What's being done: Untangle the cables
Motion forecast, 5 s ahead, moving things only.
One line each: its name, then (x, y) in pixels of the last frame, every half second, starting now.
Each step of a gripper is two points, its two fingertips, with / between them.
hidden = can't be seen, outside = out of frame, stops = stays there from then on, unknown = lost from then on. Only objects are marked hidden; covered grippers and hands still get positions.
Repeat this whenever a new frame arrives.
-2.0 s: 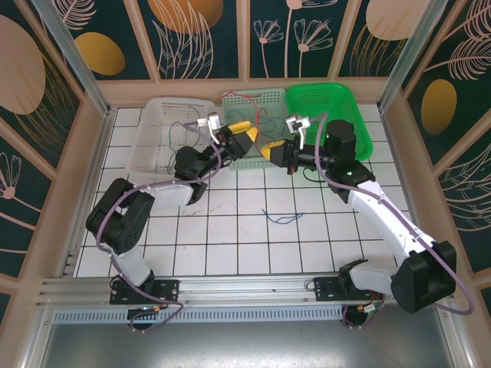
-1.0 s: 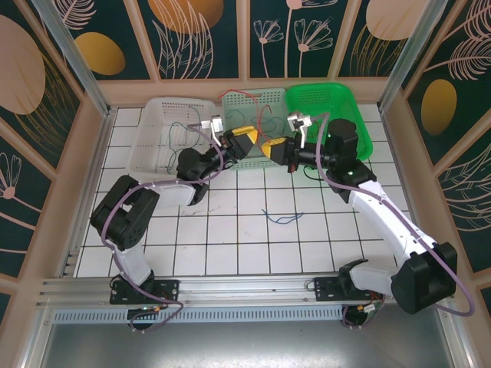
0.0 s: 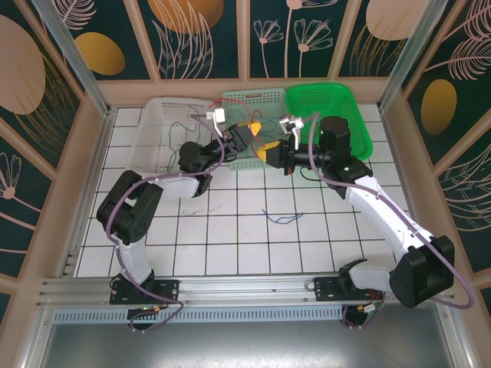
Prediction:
red cable: (245, 122) (262, 122) (282, 127) (300, 113) (294, 104) (268, 129) (266, 131) (270, 129) (276, 127) (293, 116) (326, 92)
robot's left gripper: (259, 123)/(259, 125) (250, 135)/(250, 135) (255, 145)/(255, 145) (252, 153)/(254, 155) (225, 120)/(245, 125) (247, 130)/(266, 141) (255, 135)/(264, 141) (259, 138)/(268, 146) (263, 140)/(263, 141) (236, 140)/(236, 140) (227, 138)/(227, 138)
robot's right gripper: (258, 153)/(258, 152) (274, 140)/(274, 140) (289, 135)/(289, 135) (302, 133)/(302, 133) (294, 125)/(294, 125) (279, 148)/(279, 148) (277, 151)/(277, 150) (277, 150)/(277, 150) (280, 146)/(280, 146) (299, 136)/(299, 136) (338, 114)/(338, 114)

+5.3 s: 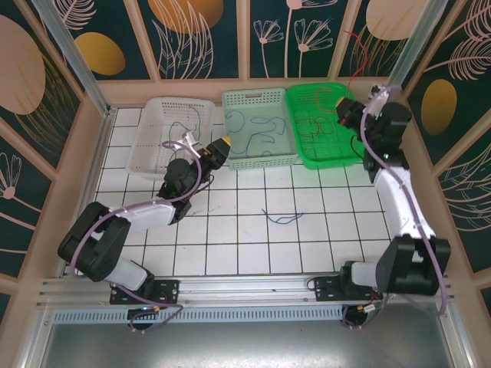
red cable: (345, 78) (325, 116) (325, 141) stops
blue cable: (283, 219) (283, 219) (283, 219) (283, 219) (283, 219) (283, 219) (283, 219) (283, 219) (284, 218) (281, 198) (269, 193)
robot's left gripper: (220, 141)/(227, 138) (213, 150)/(226, 147) (212, 153)/(225, 151) (218, 164)/(232, 163) (218, 165)/(233, 164) (218, 166)/(232, 166) (217, 167)/(232, 166) (217, 166)/(232, 166) (217, 167)/(232, 166) (234, 172)/(246, 174) (263, 173)/(270, 182)
robot's right gripper: (340, 100)/(340, 100) (326, 122)/(326, 122) (321, 132)/(333, 138) (313, 123)/(330, 127) (302, 182)/(316, 187) (296, 211)/(307, 217) (293, 219)/(302, 225) (293, 219)/(299, 223) (296, 217)/(296, 217) (294, 191)/(294, 191) (279, 185)/(279, 185)

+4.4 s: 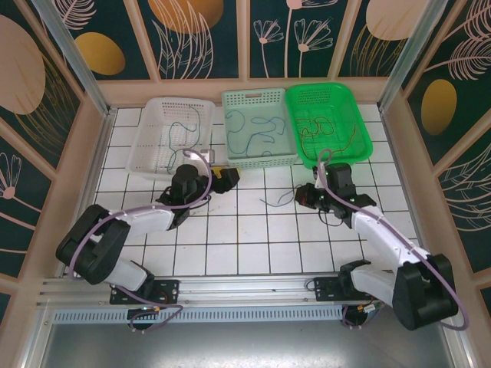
blue cable: (284, 199) (271, 194) (265, 194) (259, 197) (247, 205) (246, 193) (254, 167) (262, 140) stops
robot's left gripper: (226, 169)/(239, 170) (259, 171)/(267, 180) (268, 183)/(271, 188) (259, 179)/(259, 180) (241, 174)/(241, 174) (199, 142)/(223, 156) (178, 144)/(209, 148) (180, 152)/(210, 155) (180, 154)/(210, 157) (166, 162)/(197, 161) (136, 174)/(165, 168)
robot's right gripper: (296, 195)/(296, 195) (282, 186)/(283, 186) (275, 188)/(275, 188) (271, 197)/(271, 197) (252, 201)/(253, 201) (258, 204)/(258, 204) (275, 158)/(275, 158) (273, 134)/(273, 134) (270, 130)/(286, 133) (312, 152)/(339, 151) (333, 171)/(360, 175)

